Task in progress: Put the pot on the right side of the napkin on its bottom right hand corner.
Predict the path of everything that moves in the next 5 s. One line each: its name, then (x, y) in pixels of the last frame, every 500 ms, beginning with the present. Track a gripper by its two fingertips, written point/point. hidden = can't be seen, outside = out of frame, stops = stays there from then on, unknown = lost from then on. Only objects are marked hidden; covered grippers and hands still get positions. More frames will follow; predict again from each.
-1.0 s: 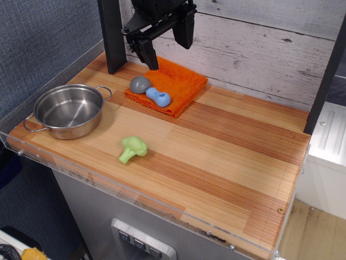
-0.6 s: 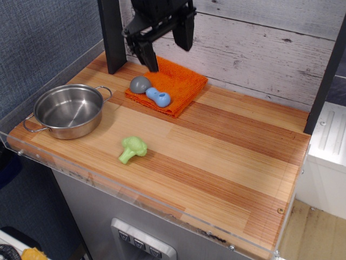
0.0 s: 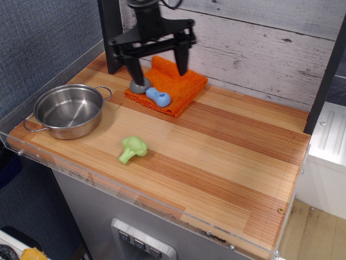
silver metal pot: (69, 111) (69, 111) (69, 111) (69, 111) (69, 111) (68, 112) (67, 115) (72, 104) (93, 72) (163, 74) (212, 88)
black robot gripper: (140, 84)/(182, 75) (96, 77)/(136, 78) (82, 91)/(121, 94) (78, 105)/(116, 109) (76, 120)/(112, 123) (84, 123)/(109, 128) (95, 122)/(103, 125) (98, 108)/(107, 112) (120, 73)/(128, 76) (190, 77)/(198, 81) (238, 96)/(246, 100)

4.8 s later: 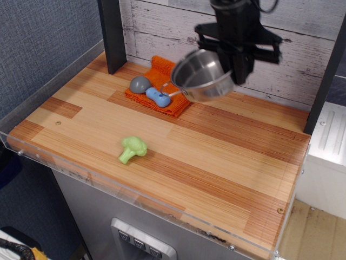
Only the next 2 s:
silver metal pot: (205, 75) (223, 108) (221, 132) (216, 138) (215, 139)
black robot gripper: (232, 80)/(241, 83) (246, 121)/(254, 125) (242, 152)/(249, 156) (230, 151)/(252, 164) (224, 148)/(261, 167)

